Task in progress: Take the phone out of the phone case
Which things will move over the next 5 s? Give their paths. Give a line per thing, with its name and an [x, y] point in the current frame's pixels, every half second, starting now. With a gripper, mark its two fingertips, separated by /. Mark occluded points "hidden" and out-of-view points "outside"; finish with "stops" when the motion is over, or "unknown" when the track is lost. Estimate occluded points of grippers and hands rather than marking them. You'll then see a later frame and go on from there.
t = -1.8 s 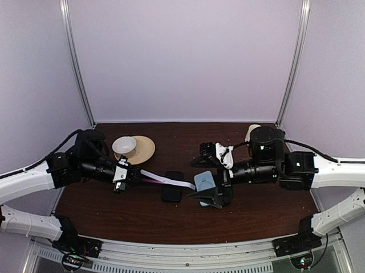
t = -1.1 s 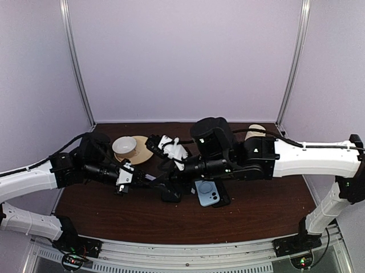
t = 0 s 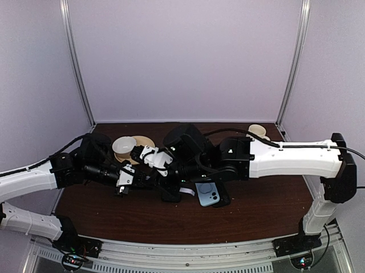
lavender phone case: [169, 184] [168, 184] [168, 183] [168, 180] [168, 176] [168, 172] [177, 172] [216, 174] [239, 163] [254, 162] [247, 167]
pink phone: hidden hidden hidden hidden hidden hidden [163, 175] [158, 164] stops
robot's left gripper: [152, 186]/[151, 188] [152, 186]/[151, 188] [151, 184]/[151, 186] [151, 180]/[150, 182] [149, 176]/[149, 178] [148, 173]/[148, 175] [147, 171]/[147, 173] [141, 162]/[141, 164] stops
robot's right gripper: [148, 183]/[151, 175] [149, 180]/[151, 175] [149, 180]/[150, 177] [149, 177]/[150, 175] [149, 174]/[150, 172] [150, 171]/[151, 169] [161, 167]/[162, 165] [204, 160]/[205, 159] [229, 150]/[230, 149] [247, 148]/[248, 147] [240, 154]/[246, 154]

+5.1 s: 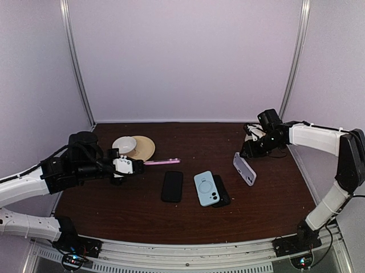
lavender phone case: [245, 169] [251, 172] stops
pink phone: [158, 162] [161, 170] [165, 181] [164, 196] [164, 200] [172, 190] [184, 177] [200, 170] [217, 164] [222, 162] [222, 162]
robot's left gripper: [141, 162]/[142, 164] [145, 168]/[145, 169] [149, 177]/[149, 179] [149, 189]/[148, 191] [149, 192]/[148, 194] [149, 194]/[149, 195] [152, 183]/[148, 199] [153, 179]/[149, 197] [153, 177]/[149, 195] [155, 172]/[153, 191] [156, 140]/[171, 160]
robot's right gripper: [240, 155]/[249, 154] [233, 148]/[246, 140] [207, 195]/[207, 169] [179, 190]/[184, 166] [168, 204]/[180, 191] [159, 212]/[168, 203] [169, 200]/[180, 191] [208, 154]/[223, 151] [215, 163]/[230, 160] [216, 162]/[236, 159] [227, 146]/[248, 144]

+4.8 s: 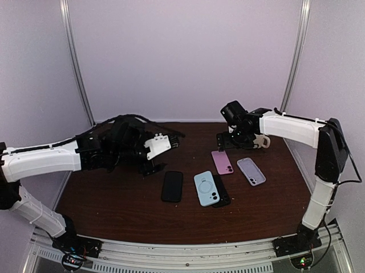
black phone in black case: [172, 187] [172, 187] [172, 187] [172, 187] [172, 187] [170, 188] [177, 174] [181, 177] [181, 181] [183, 174] [187, 164]
robot's left gripper: [158, 143]/[165, 164] [154, 157]/[175, 168] [153, 181]/[176, 186] [159, 189]/[182, 193] [162, 193]/[182, 197] [159, 191]/[176, 198] [163, 174]/[177, 186] [170, 180]/[182, 194] [171, 182]/[183, 197] [166, 171]/[181, 190] [162, 171]/[167, 179]
robot's right gripper: [221, 147]/[242, 145] [234, 148]/[256, 146] [238, 151]/[260, 149] [240, 156]/[262, 153] [239, 157]/[261, 154] [234, 158]/[255, 156] [214, 162]/[230, 168] [196, 170]/[208, 178] [195, 175]/[198, 177] [196, 176]/[197, 176] [202, 156]/[202, 156]

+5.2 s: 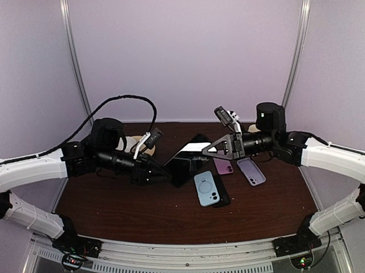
black phone in black case: [188, 160] [193, 161] [193, 169] [191, 181] [192, 175] [197, 145] [194, 137] [186, 140] [181, 146] [180, 150] [181, 152]
robot's left gripper: [168, 173]/[171, 178] [173, 172]/[173, 173] [170, 173]/[170, 175] [168, 183]/[168, 185] [168, 184]/[168, 186] [164, 154]/[163, 172] [164, 131]/[159, 147] [161, 146]/[154, 165] [153, 144]/[147, 160] [154, 148]/[147, 163] [156, 151]/[148, 165]
robot's right gripper: [203, 152]/[203, 153] [211, 153]/[209, 151] [216, 166]/[218, 156] [207, 178]/[206, 172] [203, 182]/[203, 181] [210, 157]/[211, 156] [211, 131]/[211, 131] [206, 138]/[206, 138] [198, 150]/[198, 149] [199, 152]/[198, 152] [199, 155]/[198, 154]

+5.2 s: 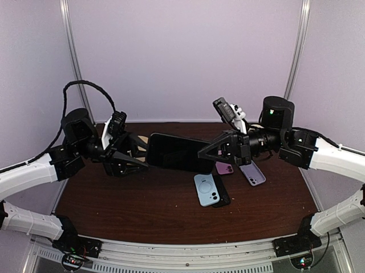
black phone in black case: [181, 153] [181, 155] [176, 155] [172, 156] [168, 157] [165, 158] [162, 155] [173, 149] [185, 155] [188, 165] [188, 165]
robot's left gripper: [156, 152]/[149, 166] [157, 154]/[150, 167] [156, 156]/[150, 166] [153, 160]/[147, 169] [149, 162]/[144, 169] [146, 164]/[141, 173] [143, 158]/[139, 169] [146, 150]/[142, 167] [156, 157]/[151, 168] [158, 158]/[150, 170] [160, 160]/[154, 169]
robot's right gripper: [199, 156]/[198, 155] [199, 157]/[198, 156] [198, 156]/[198, 155] [189, 158]/[188, 158] [186, 159]/[186, 159] [183, 161]/[182, 161] [179, 156]/[179, 157] [190, 151]/[190, 151] [201, 155]/[201, 155] [205, 164]/[204, 164] [204, 163]/[204, 163]

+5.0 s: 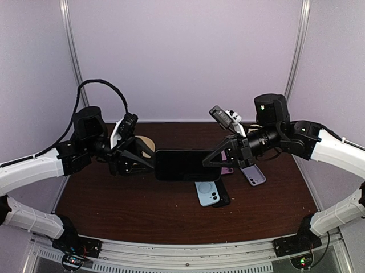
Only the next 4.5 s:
black phone in black case: [188, 165] [187, 168] [182, 177] [185, 176] [193, 172] [198, 171] [191, 194] [186, 200] stops
robot's left gripper: [160, 161]/[154, 169] [158, 165]/[154, 170] [152, 175]/[148, 181] [157, 172]/[153, 182] [146, 147]/[147, 164] [147, 163]/[146, 179] [152, 170]/[149, 190] [165, 183]/[158, 202] [169, 190]/[164, 206] [169, 194]/[165, 205]
robot's right gripper: [204, 163]/[204, 163] [203, 166]/[202, 166] [197, 174]/[197, 174] [196, 176]/[196, 176] [210, 170]/[209, 169] [209, 171]/[209, 169] [201, 193]/[201, 191] [194, 197]/[194, 195] [191, 197]/[191, 195] [191, 199]/[191, 197]

